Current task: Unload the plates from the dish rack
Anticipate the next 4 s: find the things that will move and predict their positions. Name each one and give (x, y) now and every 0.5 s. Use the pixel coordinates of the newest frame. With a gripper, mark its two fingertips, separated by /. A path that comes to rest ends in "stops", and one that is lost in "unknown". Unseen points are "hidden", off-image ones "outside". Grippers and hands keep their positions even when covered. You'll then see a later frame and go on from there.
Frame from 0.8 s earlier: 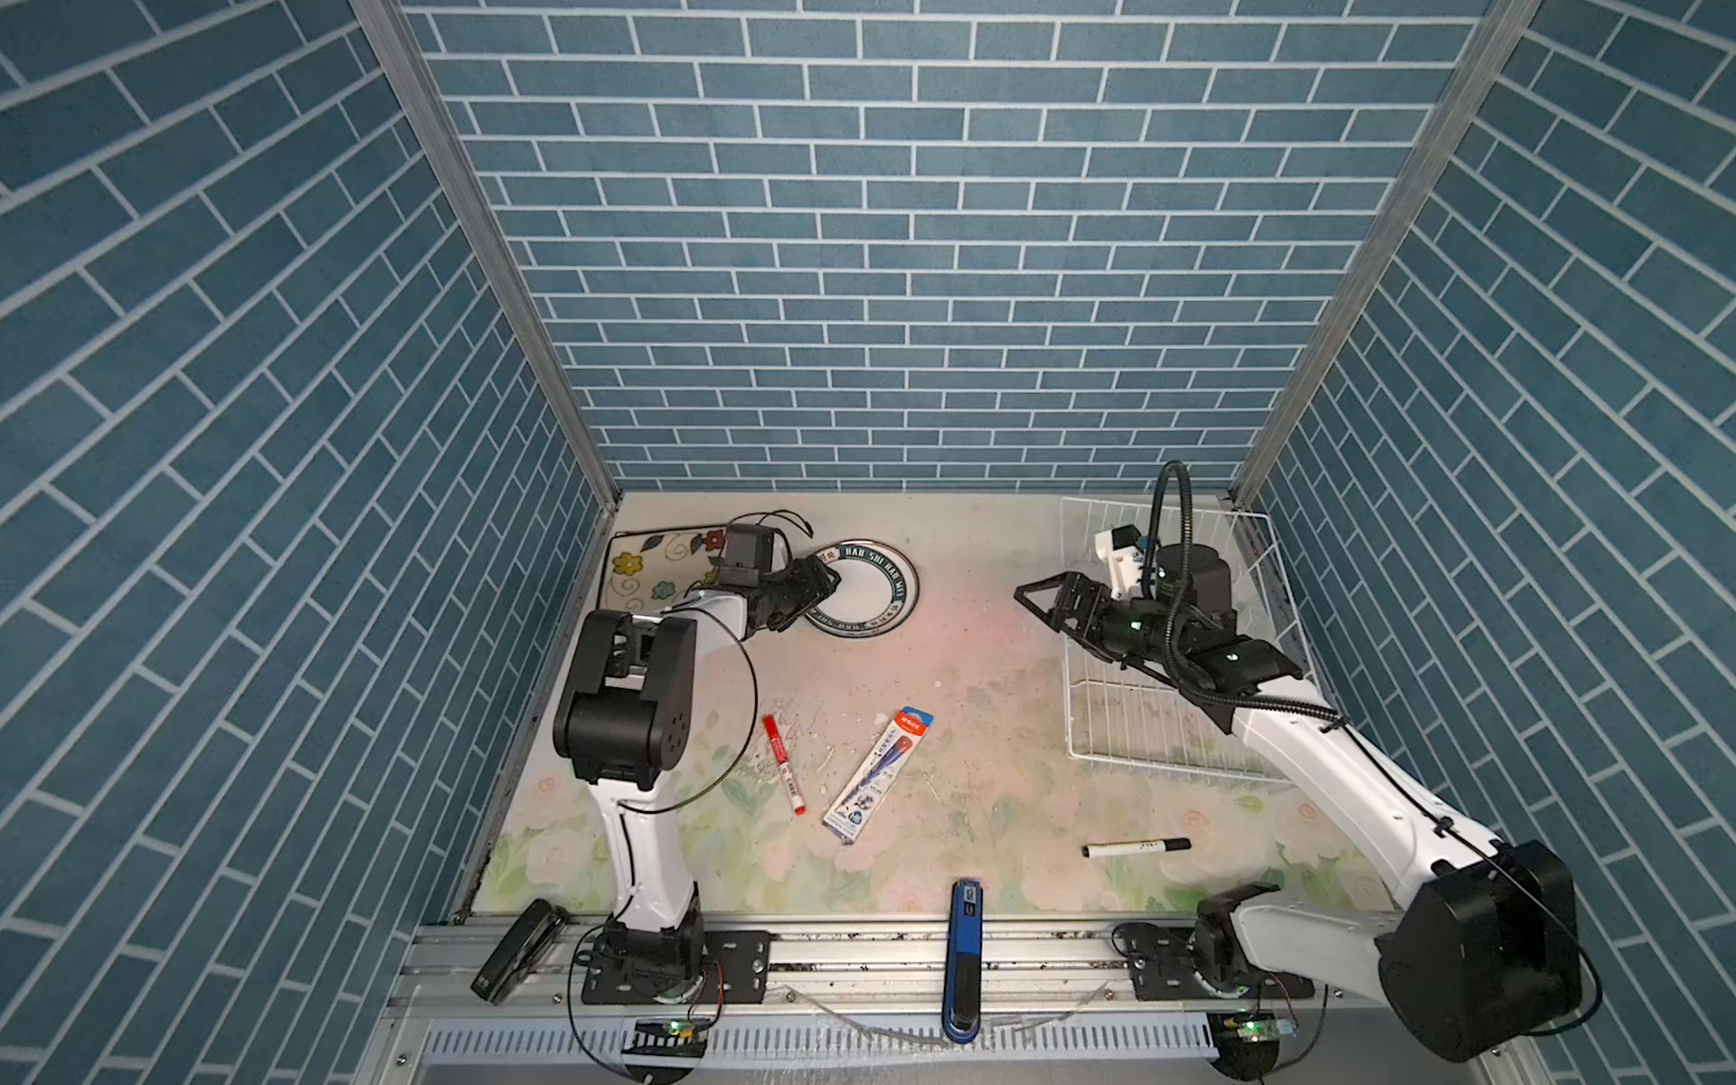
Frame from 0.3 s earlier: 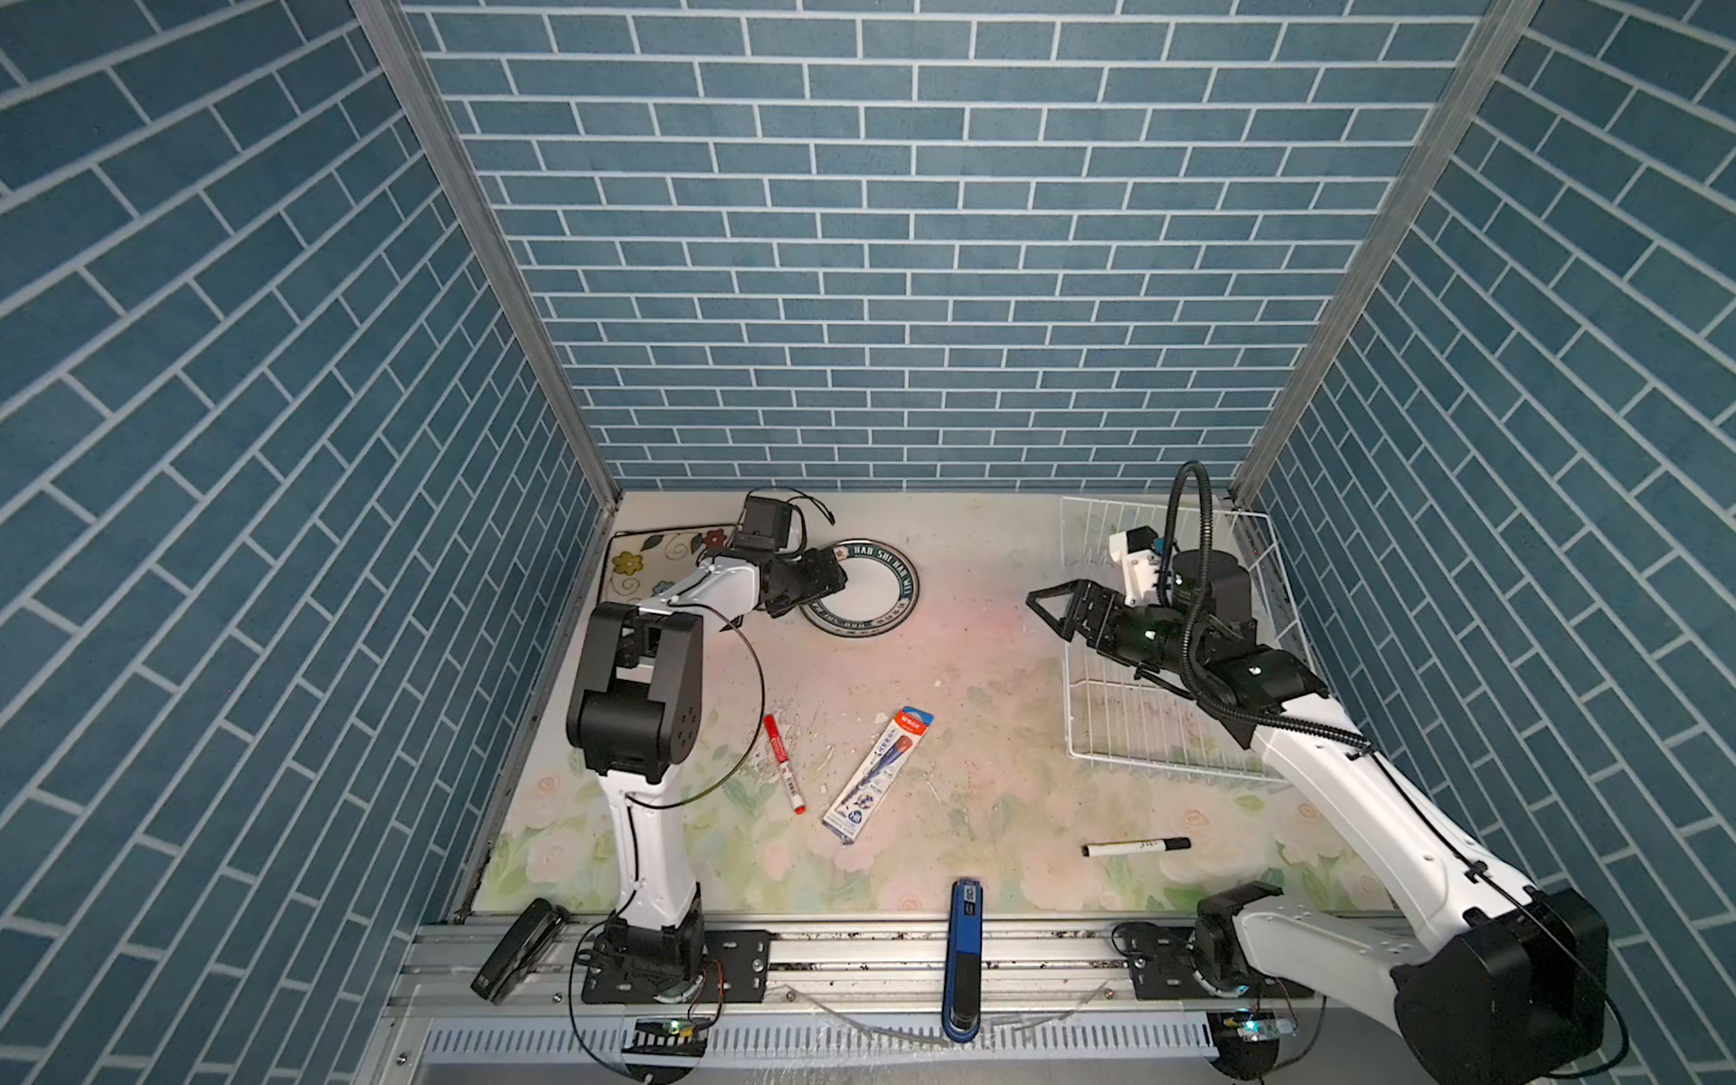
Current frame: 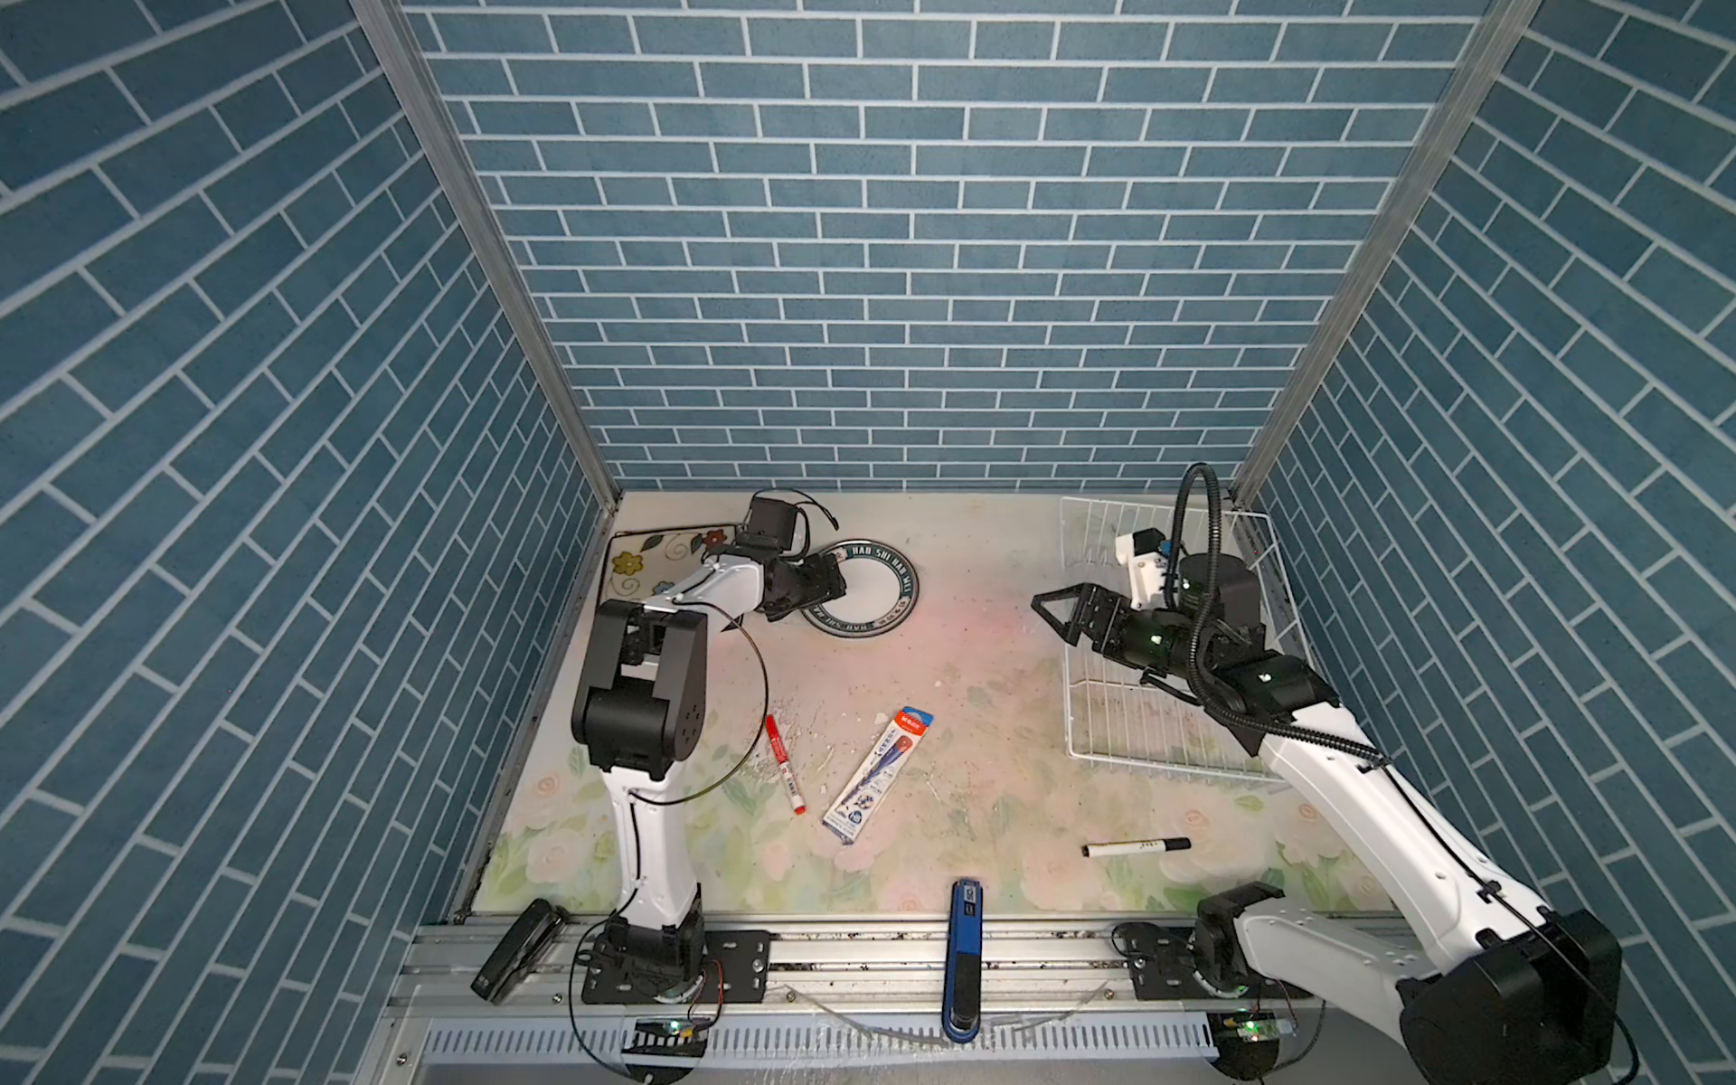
robot's left gripper: (799, 602)/(844, 585) (775, 579)/(831, 562) (746, 573)/(808, 560) (726, 588)/(792, 582) (703, 598)/(774, 598) (663, 620)/(739, 614) (658, 661)/(729, 654) (660, 627)/(729, 618) (658, 637)/(727, 628)
robot's right gripper: (1036, 601)/(1077, 620) (1048, 604)/(1093, 623) (1075, 627)/(1126, 642) (1124, 629)/(1198, 636) (1149, 642)/(1224, 648) (1183, 635)/(1257, 649) (1163, 637)/(1232, 646) stops

